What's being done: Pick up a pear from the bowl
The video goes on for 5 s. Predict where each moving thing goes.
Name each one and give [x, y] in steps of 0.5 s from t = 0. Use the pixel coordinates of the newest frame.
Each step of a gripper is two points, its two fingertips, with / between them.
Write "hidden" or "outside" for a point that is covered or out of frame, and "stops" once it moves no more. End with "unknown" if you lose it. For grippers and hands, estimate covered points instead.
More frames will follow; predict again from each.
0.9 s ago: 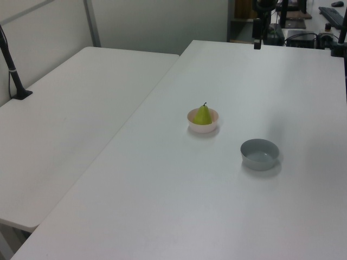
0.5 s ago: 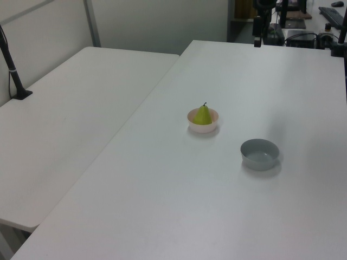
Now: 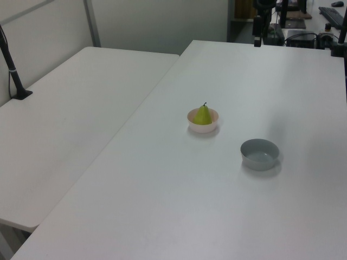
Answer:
green pear: [203, 116] [203, 116] [203, 116] [203, 116] [203, 116] [202, 118] [201, 117] [198, 92] [217, 72] [239, 72] [243, 91]
gripper: [264, 37]/[258, 47] [255, 42]/[249, 52] [222, 60]/[213, 72] [213, 78]/[204, 91] [211, 104]/[204, 118] [207, 111]/[201, 126] [205, 113]/[201, 125] [202, 89]/[196, 100] [219, 69]/[213, 78] [246, 65]/[242, 74] [246, 87]/[244, 97]

